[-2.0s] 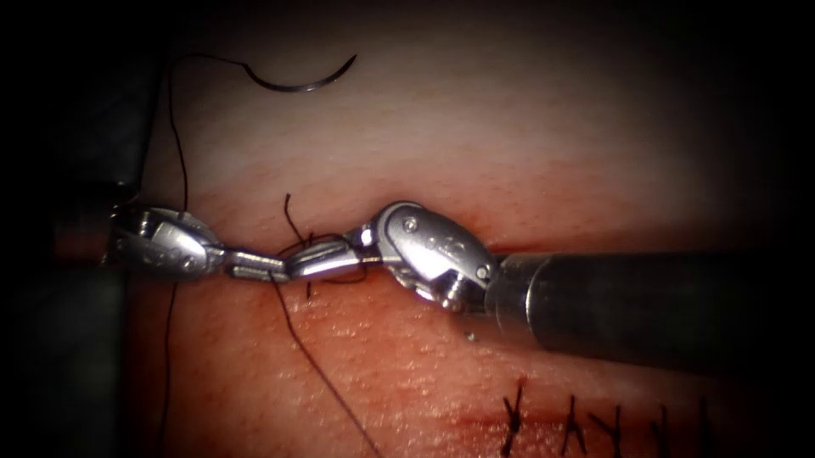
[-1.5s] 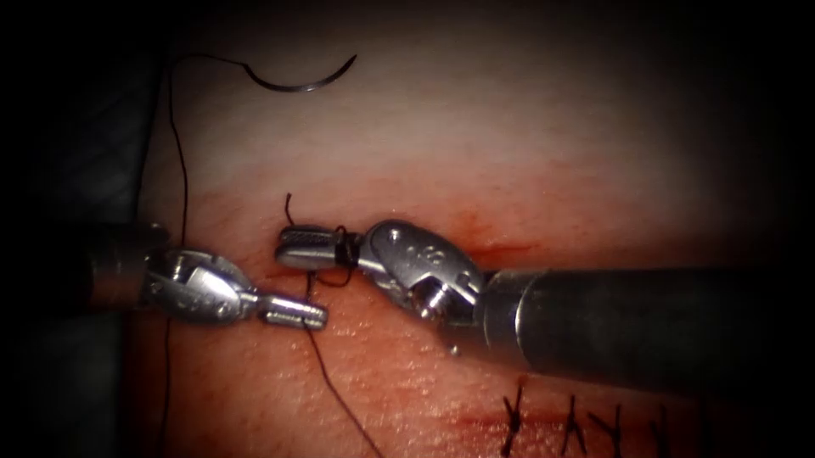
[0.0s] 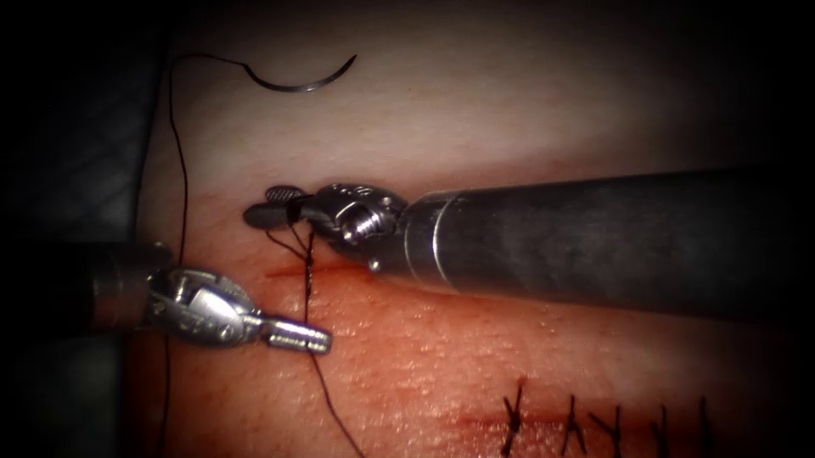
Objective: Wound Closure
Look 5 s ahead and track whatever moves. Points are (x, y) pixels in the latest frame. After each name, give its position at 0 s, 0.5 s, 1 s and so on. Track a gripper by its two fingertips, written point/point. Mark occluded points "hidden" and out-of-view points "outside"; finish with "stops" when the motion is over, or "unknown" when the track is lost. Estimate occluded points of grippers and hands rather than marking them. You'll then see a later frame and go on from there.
long black suture thread: (307, 295) (306, 298) (307, 298) (257, 290) (293, 226) (297, 221) (302, 216) (326, 211) (333, 222) (329, 228) (323, 230)
left gripper: (332, 337)/(329, 349) (331, 341)/(327, 351) (330, 343)/(326, 355) (270, 272)/(267, 284) (274, 135)/(274, 145) (288, 90)/(289, 99) (302, 45)/(304, 53) (289, 76)/(293, 85) (269, 101)/(273, 113) (260, 105)/(264, 119) (262, 102)/(267, 117)
right gripper: (265, 193)/(244, 216) (273, 202)/(242, 237) (253, 214)/(251, 221) (292, 218)/(288, 226) (298, 277)/(294, 288) (295, 293)/(291, 303) (293, 308)/(288, 318) (326, 291)/(301, 343) (345, 256)/(318, 316) (318, 226)/(294, 284) (285, 223)/(260, 277)

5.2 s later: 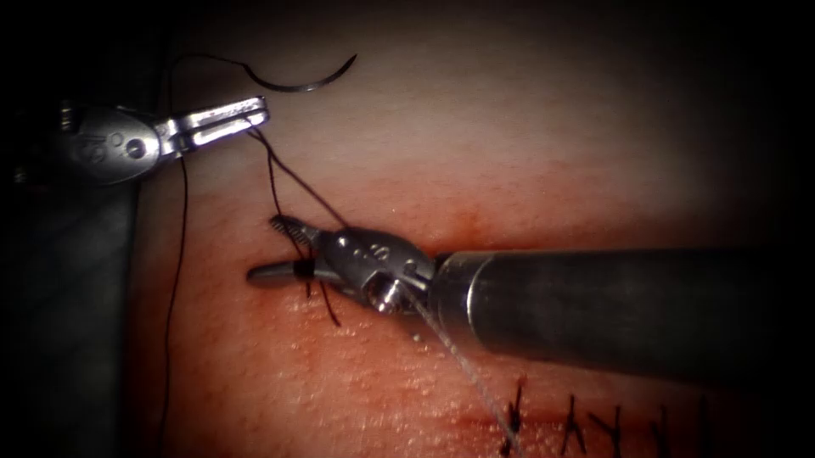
long black suture thread: (321, 232) (317, 234) (313, 237) (313, 237) (353, 240) (403, 245) (443, 248) stops
left gripper: (264, 100)/(267, 116) (268, 108)/(272, 124) (272, 113)/(275, 131) (273, 116)/(277, 133) (363, 114)/(366, 129) (476, 109)/(478, 124) (554, 112)/(556, 131) (492, 141)/(493, 187) (431, 171)/(431, 243) (387, 202)/(387, 282) (369, 237)/(372, 297)
right gripper: (271, 221)/(247, 275) (256, 216)/(233, 270) (246, 212)/(223, 268) (241, 227)/(234, 247) (367, 201)/(359, 228) (525, 163)/(513, 211) (640, 130)/(624, 196) (584, 119)/(569, 189) (529, 107)/(513, 182) (491, 111)/(477, 188) (481, 137)/(468, 214)

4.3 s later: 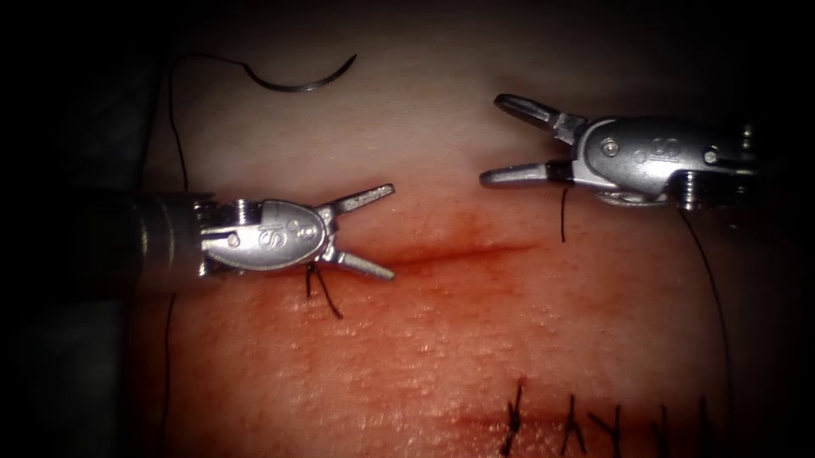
short black suture offcut: (332, 304) (332, 304) (332, 304) (325, 300) (288, 279) (275, 281) (276, 282) (285, 280) (279, 272) (242, 282) (205, 291)
left gripper: (393, 188)/(393, 276) (376, 223)/(378, 291) (359, 258)/(363, 306) (338, 285)/(344, 313) (304, 276)/(307, 290) (287, 278)/(289, 288) (288, 280)/(290, 291) (297, 276)/(299, 288) (292, 268)/(294, 280) (255, 276)/(257, 288) (219, 284)/(220, 295)
right gripper: (495, 100)/(480, 178) (485, 127)/(471, 204) (474, 153)/(463, 229) (452, 185)/(444, 259) (381, 236)/(387, 309) (298, 241)/(307, 311) (246, 249)/(259, 316) (232, 251)/(246, 314) (224, 262)/(242, 326) (298, 239)/(309, 308) (372, 215)/(376, 290)

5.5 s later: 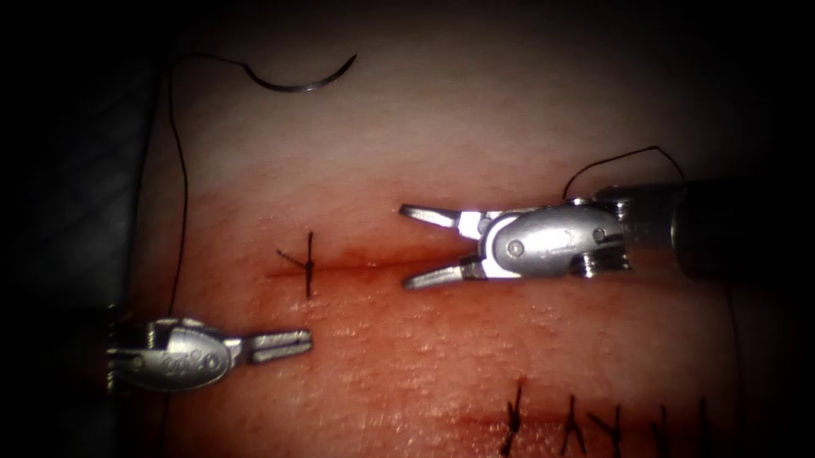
curved suture needle: (303, 84) (303, 84) (303, 84) (303, 84) (303, 84) (303, 84) (303, 84) (303, 84) (303, 95) (302, 130) (307, 184)
short black suture offcut: (298, 341) (370, 378) (372, 374) (368, 363) stops
left gripper: (309, 335)/(311, 346) (383, 378)/(383, 389) (328, 357)/(328, 405) (295, 221)/(315, 300) (331, 88)/(373, 164) (318, 39)/(361, 99) (319, 47)/(355, 90) (332, 61)/(358, 92) (344, 91)/(351, 102) (345, 136)/(344, 150) (354, 206)/(352, 223)
right gripper: (400, 209)/(404, 284) (424, 204)/(428, 279) (428, 208)/(431, 282) (445, 216)/(446, 291) (465, 219)/(466, 296) (475, 219)/(475, 295) (470, 221)/(471, 297) (471, 227)/(470, 302) (471, 231)/(471, 305) (471, 226)/(471, 302) (467, 207)/(475, 279)

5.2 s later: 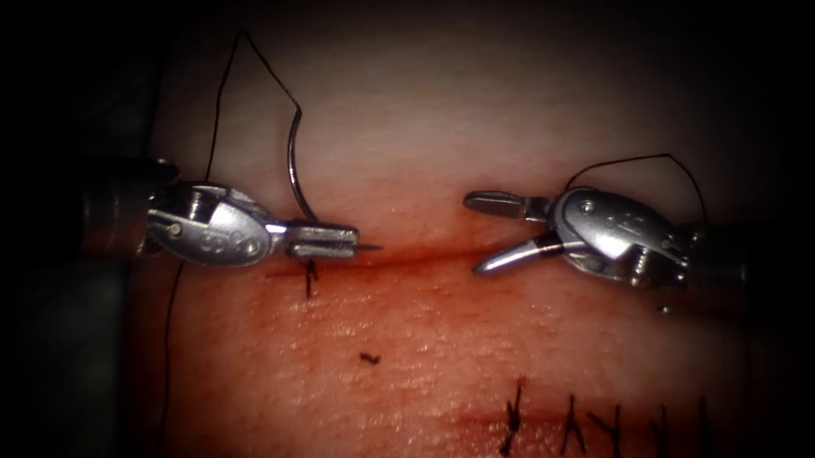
curved suture needle: (309, 206) (322, 249) (335, 275) (335, 276) (339, 285) (341, 288) (349, 277) (382, 222) (389, 216) (379, 206) (364, 193)
long black suture thread: (450, 234) (452, 236) (453, 240) (453, 240) (455, 242) (456, 243) (459, 241) (468, 228) (471, 231) (467, 238) (462, 244)
short black suture offcut: (369, 360) (369, 360) (369, 360) (369, 360) (369, 360) (369, 360) (367, 364) (360, 378) stops
left gripper: (358, 234)/(355, 252) (368, 293)/(365, 309) (374, 319)/(369, 337) (374, 322)/(371, 338) (378, 329)/(373, 349) (381, 333)/(376, 352) (371, 319)/(365, 359) (341, 261)/(335, 360) (368, 281)/(369, 301) (370, 282)/(371, 292) (374, 284)/(375, 293)
right gripper: (465, 200)/(476, 270) (411, 209)/(436, 270) (340, 200)/(367, 252) (307, 215)/(332, 263) (290, 224)/(320, 268) (291, 229)/(316, 268) (307, 234)/(314, 248) (348, 184)/(350, 195) (360, 170)/(361, 183) (350, 150)/(349, 168) (334, 138)/(331, 159)

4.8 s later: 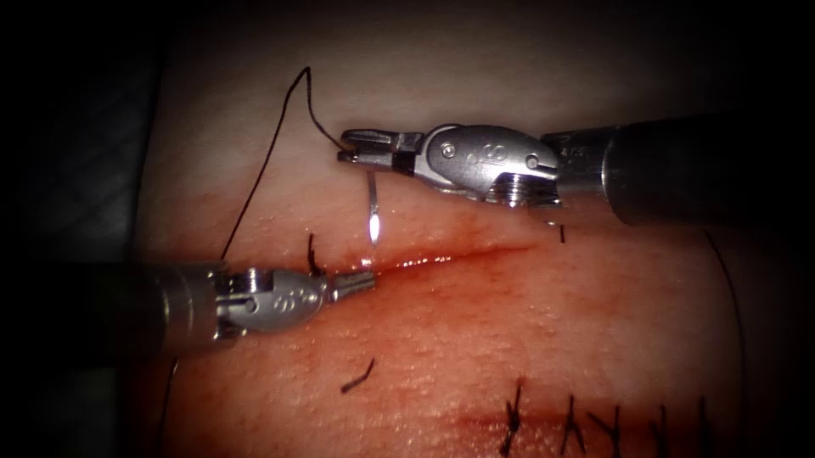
curved suture needle: (371, 195) (355, 190) (362, 186) (360, 187) (363, 225) (364, 261) (366, 277) (365, 281) (365, 276) (365, 278) (363, 294)
long black suture thread: (463, 242) (460, 248) (461, 252) (462, 256) (470, 274) (472, 291) (472, 298) (471, 300) (471, 299) (472, 301) (470, 309)
left gripper: (373, 275)/(374, 284) (374, 299)/(376, 307) (372, 299)/(373, 308) (367, 299)/(368, 308) (352, 306)/(353, 316) (346, 309)/(348, 319) stops
right gripper: (341, 136)/(339, 156) (322, 141)/(320, 163) (329, 136)/(326, 158) (329, 141)/(326, 163) (344, 180)/(341, 200) (349, 222)/(346, 239) (351, 241)/(349, 259) (350, 245)/(346, 265) (348, 241)/(343, 265) (349, 242)/(343, 267) (350, 254)/(346, 278)

